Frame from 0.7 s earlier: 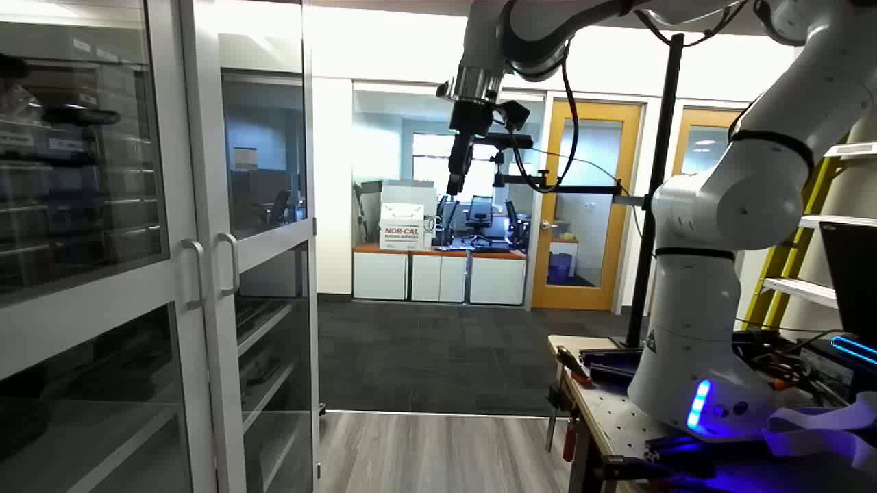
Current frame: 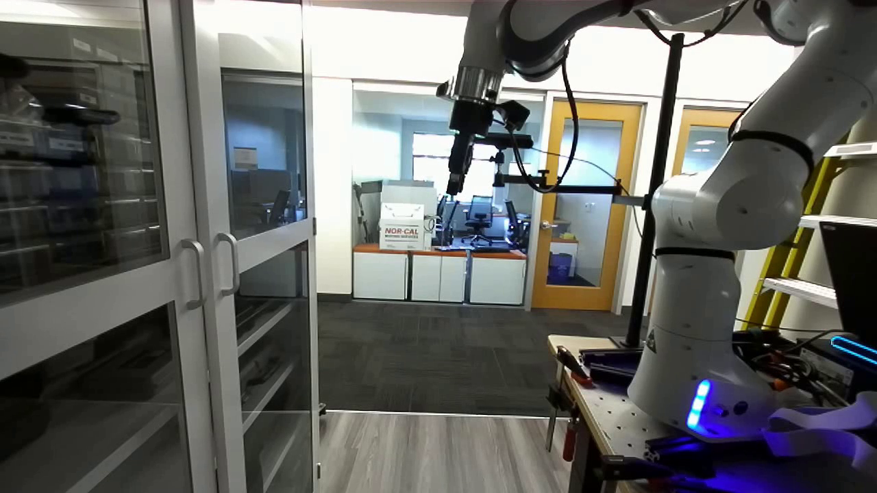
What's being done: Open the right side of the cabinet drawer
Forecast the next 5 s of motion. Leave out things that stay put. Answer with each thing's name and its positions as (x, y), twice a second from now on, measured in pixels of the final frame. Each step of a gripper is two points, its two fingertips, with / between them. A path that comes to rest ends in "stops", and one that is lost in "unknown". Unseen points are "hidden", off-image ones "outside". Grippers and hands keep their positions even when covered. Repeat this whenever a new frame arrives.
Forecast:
gripper: (456, 192)/(451, 194) (455, 191)/(450, 194) (434, 190)/(429, 195) (395, 194)/(386, 199) (347, 200)/(333, 205) (309, 211)/(291, 217) (308, 213)/(290, 219) (300, 228)/(282, 237) (286, 229)/(267, 239) (263, 233)/(241, 243) (242, 236)/(219, 246)

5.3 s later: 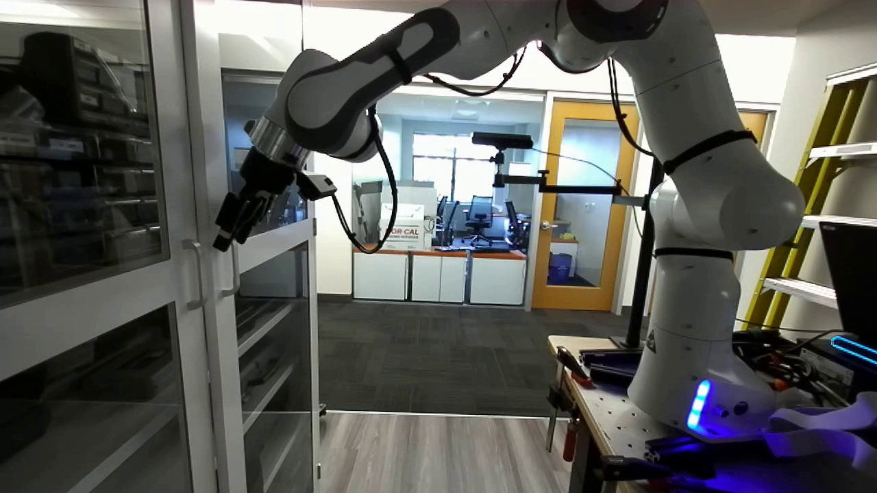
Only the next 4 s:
gray-framed glass cabinet door: (265, 246) (266, 246) (267, 246) (278, 246) (297, 246) (319, 248) (342, 248) (349, 248) (349, 248)
gripper: (237, 240)/(220, 247) (232, 243)/(226, 245) (236, 243)/(232, 245) (259, 244)/(257, 246) (299, 245)/(298, 246) (342, 244)/(342, 246) (383, 240)/(385, 245) (406, 232)/(406, 240) (428, 213)/(422, 220)

